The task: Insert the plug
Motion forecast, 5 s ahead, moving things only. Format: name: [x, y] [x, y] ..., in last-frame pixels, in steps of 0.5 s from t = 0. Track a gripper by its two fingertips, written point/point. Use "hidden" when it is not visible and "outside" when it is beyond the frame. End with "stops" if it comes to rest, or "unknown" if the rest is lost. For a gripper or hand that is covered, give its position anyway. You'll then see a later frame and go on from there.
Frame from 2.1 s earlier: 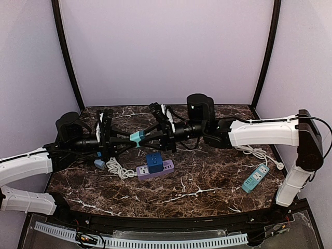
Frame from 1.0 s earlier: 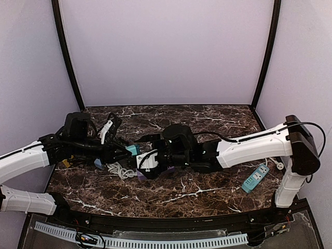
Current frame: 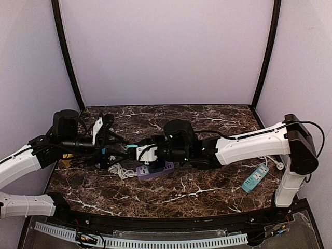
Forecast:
teal plug adapter: [132, 149] [133, 149] [133, 149] [133, 148] [133, 148] [131, 147] [131, 151] [131, 157] [130, 144] [129, 141] [128, 138]
robot's left gripper: [123, 140]/[127, 156] [127, 139]/[126, 162] [131, 140]/[131, 156] [131, 138]/[132, 154] [132, 137]/[132, 155] [132, 141]/[132, 153] [129, 146]/[132, 156] [134, 155]/[138, 162] [127, 141]/[134, 143] [126, 139]/[133, 139] [126, 138]/[133, 138]
robot's right gripper: [136, 156]/[135, 145] [137, 157]/[137, 145] [134, 158]/[134, 146] [134, 157]/[134, 145] [134, 157]/[134, 145] [133, 156]/[133, 144] [143, 155]/[148, 130] [158, 143]/[167, 130] [139, 154]/[146, 139] [130, 146]/[136, 137] [130, 143]/[132, 139]

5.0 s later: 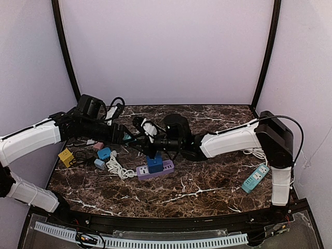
teal plug adapter: [128, 138] [132, 138] [136, 138] [137, 138] [137, 137] [135, 142] [136, 154] [139, 161] [140, 162] stops
robot's left gripper: [125, 138]/[134, 138] [126, 132]/[128, 148] [132, 132]/[133, 144] [133, 134]/[134, 142] [134, 132]/[135, 140] [133, 135]/[134, 140] [135, 155]/[137, 159] [137, 159]/[138, 163] [138, 160]/[140, 164] [138, 159]/[140, 163] [141, 163]/[143, 167]
robot's right gripper: [130, 143]/[133, 139] [140, 147]/[140, 142] [139, 144]/[139, 139] [139, 144]/[139, 138] [139, 142]/[139, 137] [141, 150]/[141, 130] [156, 144]/[160, 128] [157, 146]/[161, 130] [157, 146]/[161, 131] [157, 147]/[161, 131] [157, 149]/[162, 134]

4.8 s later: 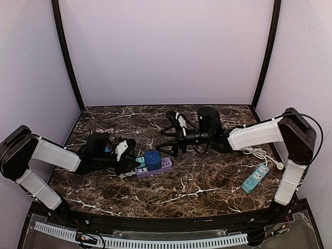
light blue charger with black cable: hidden hidden [100, 164] [100, 164] [100, 164] hidden hidden [115, 137] [116, 135] [116, 132] [115, 130]
dark blue cube socket: [153, 160] [159, 163] stops
robot's left gripper: [138, 160]/[139, 164] [142, 163]/[145, 172] [134, 144]/[141, 163] [82, 129]/[97, 134] [99, 156]/[94, 174] [104, 158]/[99, 171] [102, 161]/[99, 166] [108, 129]/[109, 135] [118, 132]/[118, 137] [119, 130]/[119, 136] [118, 128]/[118, 134]
robot's right gripper: [157, 148]/[162, 133] [158, 149]/[163, 135] [158, 139]/[167, 127] [169, 122]/[184, 113] [165, 128]/[178, 119] [162, 136]/[174, 126] [162, 136]/[174, 126] [151, 104]/[163, 100] [122, 133]/[136, 124] [114, 139]/[128, 128] [113, 135]/[119, 130]

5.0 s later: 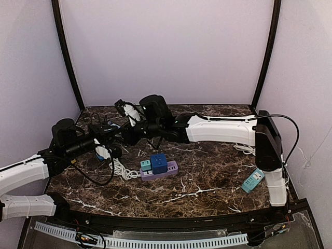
light blue charger with black cable: [115, 130] [127, 127] [140, 108] [136, 106] [133, 108] [138, 117] [150, 141] [159, 149] [159, 153] [157, 154] [156, 153]
robot's left gripper: [118, 128]/[118, 134] [113, 107]/[120, 133] [124, 122]/[130, 124] [126, 107]/[131, 103] [128, 107]/[131, 104] [129, 109]/[132, 108] [150, 136]/[152, 140] [159, 143]/[160, 148] [158, 147]/[159, 153] [155, 148]/[157, 154] [154, 150]/[155, 155]
robot's right gripper: [113, 135]/[119, 130] [128, 133]/[134, 127] [136, 115]/[144, 107] [131, 114]/[139, 105] [128, 115]/[136, 107] [125, 125]/[142, 106] [172, 135]/[182, 120] [179, 137]/[188, 124] stops

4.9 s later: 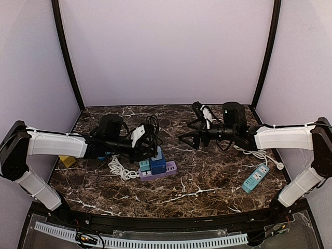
robot's left gripper: [154, 149]/[155, 155] [154, 150]/[155, 155] [154, 149]/[155, 155] [149, 156]/[152, 168] [148, 152]/[151, 162] [150, 151]/[152, 157] [151, 151]/[152, 156] [151, 150]/[152, 156] [151, 154]/[153, 159] stops
robot's right gripper: [180, 138]/[188, 125] [164, 153]/[163, 141] [158, 157]/[157, 152] [158, 156]/[157, 152] [159, 156]/[158, 152] [158, 155]/[157, 151] [158, 155]/[157, 151] [158, 154]/[157, 150] [158, 157]/[157, 153] stops

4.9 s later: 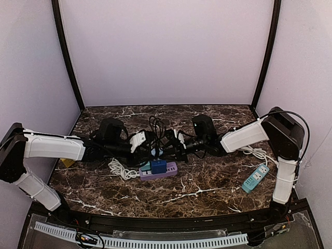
light blue charger with black cable: [157, 153] [157, 153] [154, 155] [154, 157] [154, 158] stops
robot's left gripper: [153, 153]/[154, 159] [153, 154]/[154, 159] [153, 156]/[155, 164] [153, 159]/[154, 165] [154, 161]/[154, 167] [152, 158]/[153, 171] [139, 151]/[142, 169] [106, 144]/[118, 153] [69, 144]/[82, 140] [65, 144]/[76, 139] [64, 144]/[75, 139]
robot's right gripper: [160, 158]/[159, 153] [160, 159]/[160, 155] [157, 161]/[157, 157] [157, 163]/[157, 159] [158, 165]/[157, 160] [157, 164]/[157, 159] [161, 175]/[163, 157] [166, 168]/[170, 150] [171, 180]/[173, 164] [168, 179]/[169, 168] [168, 180]/[170, 171]

